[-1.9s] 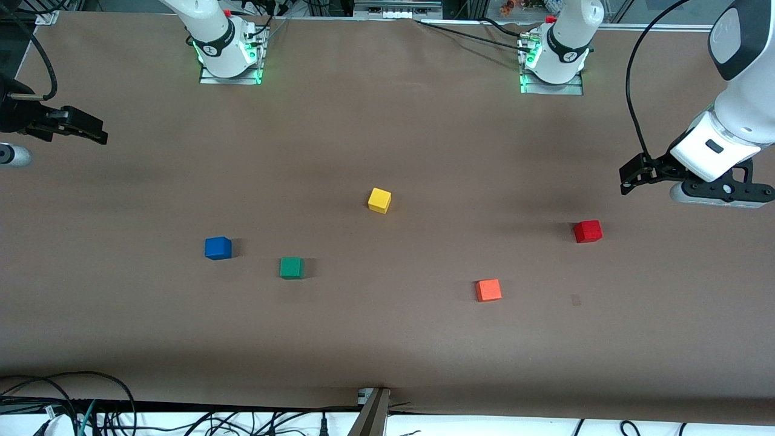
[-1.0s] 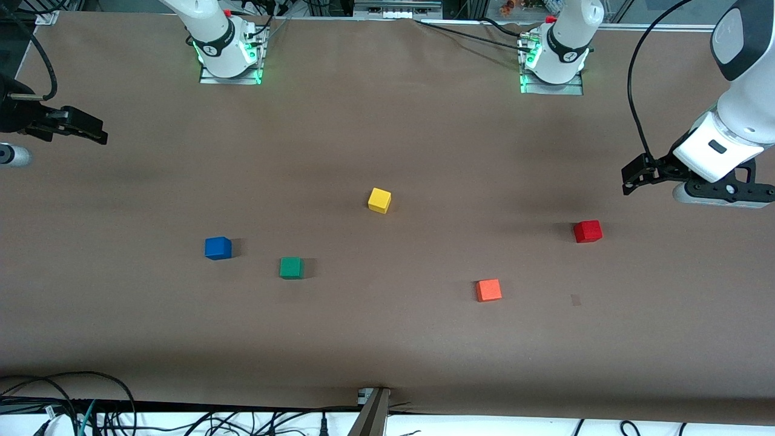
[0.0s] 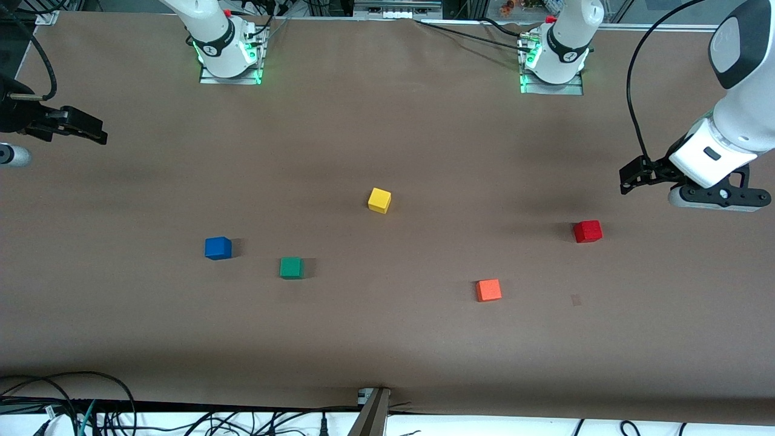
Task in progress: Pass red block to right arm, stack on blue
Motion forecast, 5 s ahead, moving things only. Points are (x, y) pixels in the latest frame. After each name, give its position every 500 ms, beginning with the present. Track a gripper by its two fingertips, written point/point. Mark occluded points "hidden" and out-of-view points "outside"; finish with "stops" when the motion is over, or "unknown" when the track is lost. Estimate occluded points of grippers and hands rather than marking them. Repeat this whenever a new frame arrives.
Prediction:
red block: (587, 231) (587, 231) (587, 231) (587, 231) (587, 231) (588, 234) (583, 243) (562, 256) (515, 254) (452, 243) (385, 229)
robot's left gripper: (623, 189)/(669, 193) (618, 200)/(659, 201) (595, 226)/(631, 227) (584, 239)/(617, 240) (570, 235)/(601, 237) (574, 236)/(592, 237) (577, 243)/(597, 248) (552, 254)/(572, 263) (504, 251)/(518, 267) (440, 233)/(448, 255) (372, 220)/(375, 245)
robot's right gripper: (53, 137)/(103, 140) (53, 137)/(103, 140) (53, 137)/(103, 140) (53, 137)/(103, 140) (53, 137)/(103, 140) (53, 137)/(102, 140) (56, 140)/(105, 143) (95, 154)/(139, 154) (145, 164)/(180, 160) (203, 182)/(220, 175) (250, 203)/(250, 195)

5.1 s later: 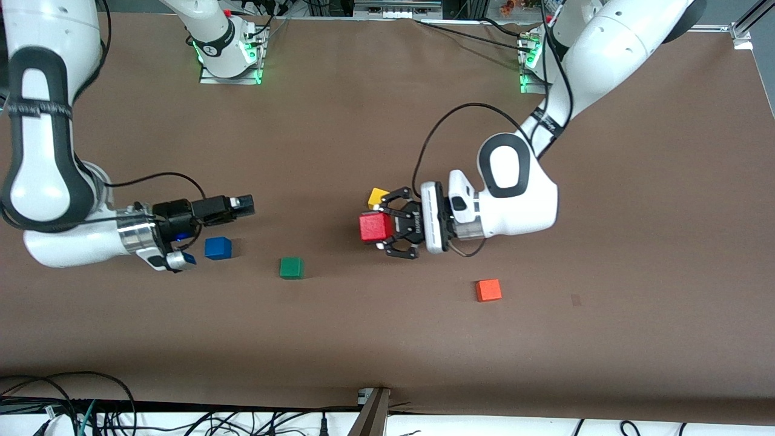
red block: (375, 226) (344, 213) (337, 214) (331, 214) (329, 214) (325, 216) (319, 217) (313, 219) (281, 228) (245, 237) (209, 247)
robot's left gripper: (364, 217)/(366, 242) (329, 203)/(331, 228) (318, 205)/(319, 230) (317, 206)/(319, 231) (317, 206)/(318, 231) (316, 206)/(318, 232) (318, 202)/(321, 237) (344, 213)/(348, 258) (407, 224)/(405, 270) (469, 215)/(463, 254) (506, 204)/(517, 232)
robot's right gripper: (255, 207)/(254, 199) (290, 218)/(279, 211) (319, 223)/(312, 217) (333, 225)/(327, 220) (335, 221)/(329, 215) (337, 219)/(334, 215) (337, 219)/(334, 215) (325, 223)/(324, 218) (274, 235)/(282, 228) (212, 248)/(230, 240) (198, 251)/(220, 246)

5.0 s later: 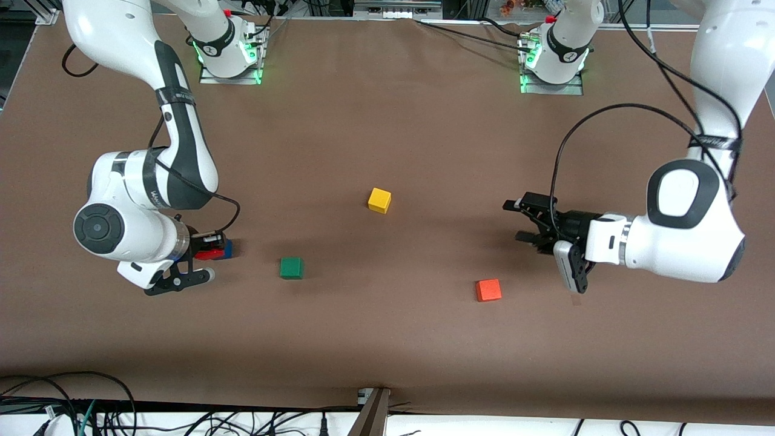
robot's left gripper: (505, 204)/(517, 233) (550, 187)/(582, 209) (603, 166)/(647, 182) (614, 161)/(659, 176) (618, 166)/(666, 176) (622, 166)/(671, 175) (629, 167)/(677, 175) (637, 165)/(687, 174) stops
robot's right gripper: (198, 251)/(220, 246) (195, 248)/(216, 246) (199, 244)/(219, 242) (199, 246)/(219, 244) (201, 246)/(221, 244) (201, 246)/(221, 244) (193, 247)/(224, 244) (187, 252)/(222, 248) (162, 244)/(199, 240) (121, 219)/(163, 215) (97, 196)/(141, 191)

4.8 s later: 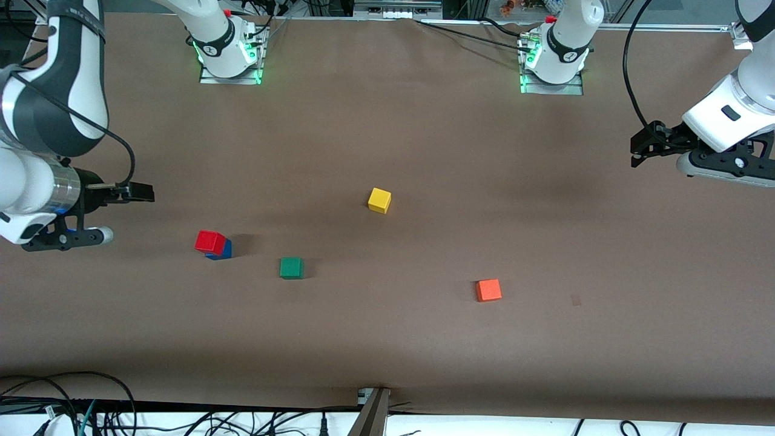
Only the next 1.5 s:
robot's right gripper: (107, 201)/(151, 197) (71, 175)/(117, 169) (53, 135)/(99, 127) (66, 118)/(114, 114)

